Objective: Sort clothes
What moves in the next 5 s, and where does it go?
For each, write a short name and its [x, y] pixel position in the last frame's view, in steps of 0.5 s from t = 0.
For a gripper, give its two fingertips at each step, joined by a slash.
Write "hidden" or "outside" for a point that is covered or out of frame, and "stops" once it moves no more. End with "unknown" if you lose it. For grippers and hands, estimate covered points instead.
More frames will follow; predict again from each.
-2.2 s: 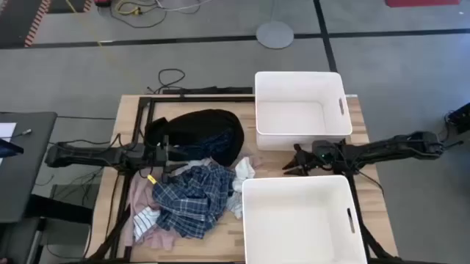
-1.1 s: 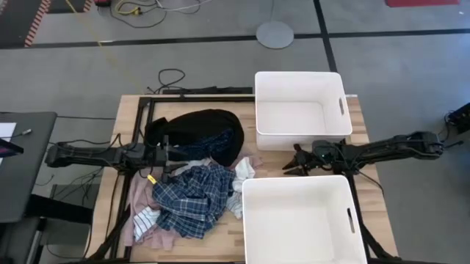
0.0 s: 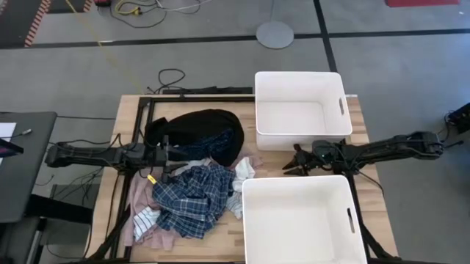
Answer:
robot's left gripper: [189, 156]/[189, 165] [189, 155]/[189, 164] [189, 154]/[189, 163] [188, 160]/[182, 178] [152, 153]/[135, 177] [171, 158]/[154, 181] [188, 173]/[176, 197] [179, 190]/[169, 214] [181, 197]/[175, 218] [186, 190]/[183, 210] [189, 195]/[187, 204]

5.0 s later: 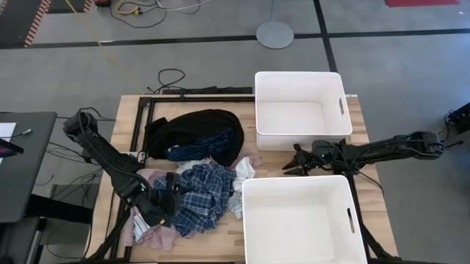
blue plaid garment: [196, 199] [199, 198] [203, 199] [201, 200] [201, 192] [212, 155] [235, 129] [257, 121] [287, 94] [287, 100] [285, 111]
striped sock: [233, 206] [234, 207] [234, 211] [233, 213] [232, 215] stops
robot's left gripper: [189, 195]/[187, 204] [194, 201]/[194, 201] [193, 193]/[193, 193] [192, 189]/[192, 189] [192, 186]/[192, 186] [196, 128]/[196, 128] [231, 114]/[231, 114] [246, 100]/[246, 100] [283, 66]/[283, 66] [289, 85]/[289, 86] [282, 101]/[282, 103]

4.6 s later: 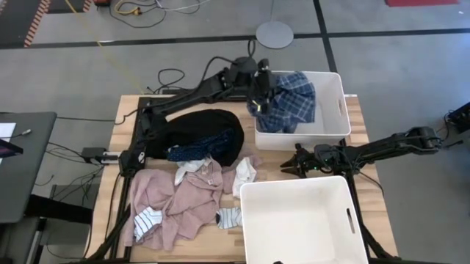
blue plaid garment: [286, 103] [284, 113] [292, 113] stops
robot's left gripper: [287, 88]/[287, 88] [282, 101]/[282, 106] [273, 111]/[270, 123] [264, 128]/[260, 137] [264, 130]/[261, 136] [262, 133]/[262, 133] [262, 132]/[262, 133] [266, 119]/[263, 129] [240, 154]/[233, 167] [219, 176]/[214, 190] [208, 183]/[204, 197]
robot's right gripper: [281, 172]/[280, 167] [281, 172]/[280, 167] [281, 172]/[280, 167] [279, 170]/[278, 166] [277, 167]/[277, 163] [274, 162]/[273, 157] [290, 156]/[287, 149] [299, 164]/[296, 157] [294, 182]/[290, 175] [289, 197]/[283, 184] [293, 192]/[291, 185]

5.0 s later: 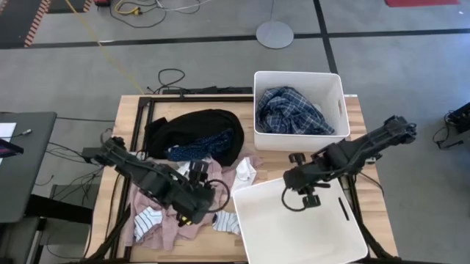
white plastic bin: [299, 223] [299, 222] [300, 223] [303, 214] [305, 209] stops
robot's left gripper: [208, 183]/[204, 197] [205, 188]/[202, 202] [205, 188]/[202, 202] [206, 187]/[202, 201] [205, 188]/[201, 203] [198, 186]/[195, 199] [194, 191]/[194, 204] [197, 199]/[195, 211] stops
robot's right gripper: [293, 192]/[291, 185] [290, 189]/[287, 177] [290, 187]/[288, 180] [298, 170]/[298, 169] [301, 170]/[301, 162] [267, 162]/[265, 148] [245, 155]/[244, 144] [231, 161]/[231, 152] [231, 167]/[232, 159] [239, 169]/[242, 161] [244, 172]/[247, 165]

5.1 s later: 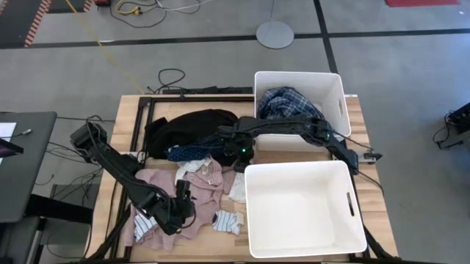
white sock: [240, 180] [239, 183] [236, 170] [236, 160] [244, 159] [262, 172] [284, 195] [290, 195] [298, 203] stops
robot's right gripper: [246, 172]/[248, 165] [248, 170]/[248, 169] [232, 162]/[232, 162] [233, 148]/[233, 148] [247, 153]/[247, 153] [270, 169]/[270, 169] [293, 191]/[293, 191] [297, 196]/[297, 196] [299, 202]/[299, 202] [299, 205]/[299, 205] [299, 206]/[298, 203]

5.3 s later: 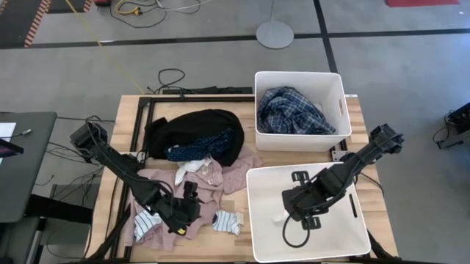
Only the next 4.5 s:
striped sock: [228, 221] [228, 221] [228, 221] [229, 221] [231, 221] [227, 216] [222, 198] [225, 188] [225, 195] [226, 195]
robot's left gripper: [204, 203]/[201, 216] [206, 206]/[202, 219] [213, 215]/[207, 226] [217, 217]/[212, 224] [219, 220]/[218, 222] [219, 217]/[219, 217] [217, 192]/[217, 192] [218, 183]/[218, 183] [216, 197]/[216, 197] [218, 196]/[218, 196]
robot's right gripper: [298, 208]/[296, 201] [291, 212]/[288, 198] [283, 216]/[278, 202] [281, 218]/[276, 203] [281, 218]/[275, 203] [274, 220]/[268, 205] [261, 214]/[253, 196] [234, 190]/[231, 172] [231, 192]/[227, 174] [232, 207]/[225, 190]

